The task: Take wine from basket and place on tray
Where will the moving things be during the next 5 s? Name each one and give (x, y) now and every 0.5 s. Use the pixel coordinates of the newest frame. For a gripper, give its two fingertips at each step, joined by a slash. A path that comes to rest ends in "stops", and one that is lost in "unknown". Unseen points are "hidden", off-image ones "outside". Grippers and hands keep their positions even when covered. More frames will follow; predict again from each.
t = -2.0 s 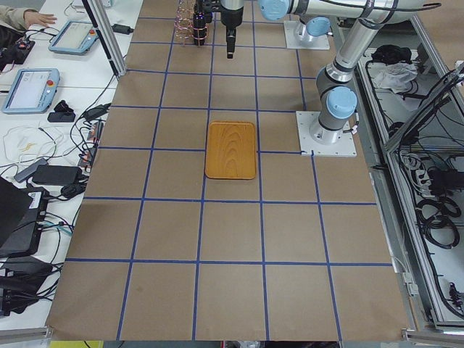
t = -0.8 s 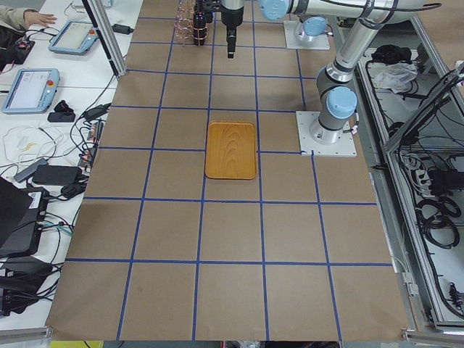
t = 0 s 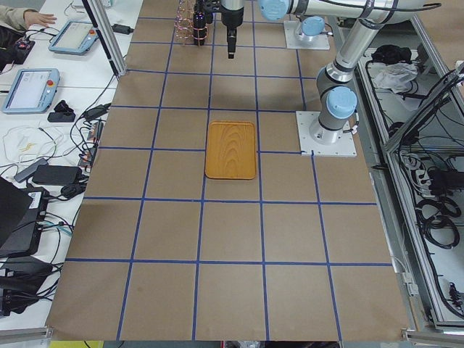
dark wine bottle: (201, 17) (201, 17) (201, 14) (201, 12) (205, 17) (217, 36) (230, 56) (238, 68) (242, 73) stops
left black gripper: (231, 58)/(231, 54) (231, 59)/(231, 54) (231, 59)/(231, 54) (231, 59)/(231, 54) (231, 60)/(231, 56) (229, 65)/(229, 60) (228, 69)/(228, 65) (226, 73)/(226, 68) (226, 75)/(226, 70) (229, 67)/(229, 62) (233, 60)/(233, 55)

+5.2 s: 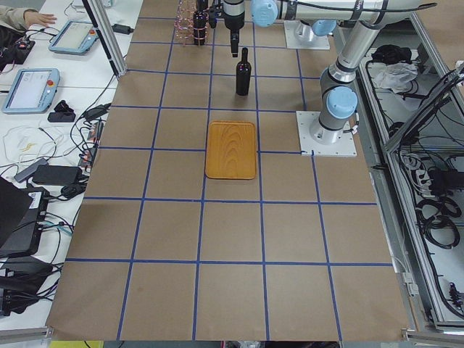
dark wine bottle: (243, 75) (243, 75) (243, 75) (243, 75) (243, 74) (238, 76) (232, 92) (229, 109) (229, 119) (229, 129) (230, 133)
left black gripper: (235, 57)/(235, 52) (237, 57)/(237, 52) (240, 58)/(240, 53) (242, 58)/(242, 53) (243, 57)/(243, 54) (236, 55)/(236, 53) (229, 72)/(229, 68) (225, 91)/(225, 87) (224, 102)/(225, 98) (223, 114)/(225, 109) (225, 113)/(225, 109)

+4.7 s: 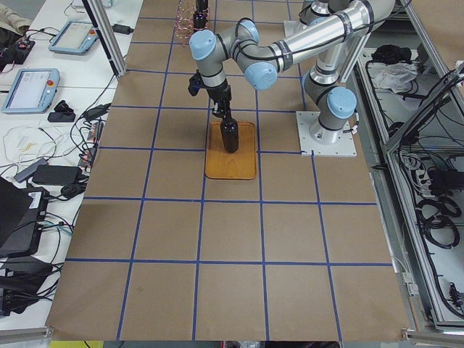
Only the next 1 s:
left black gripper: (223, 117)/(225, 113) (226, 111)/(226, 106) (228, 105)/(227, 100)

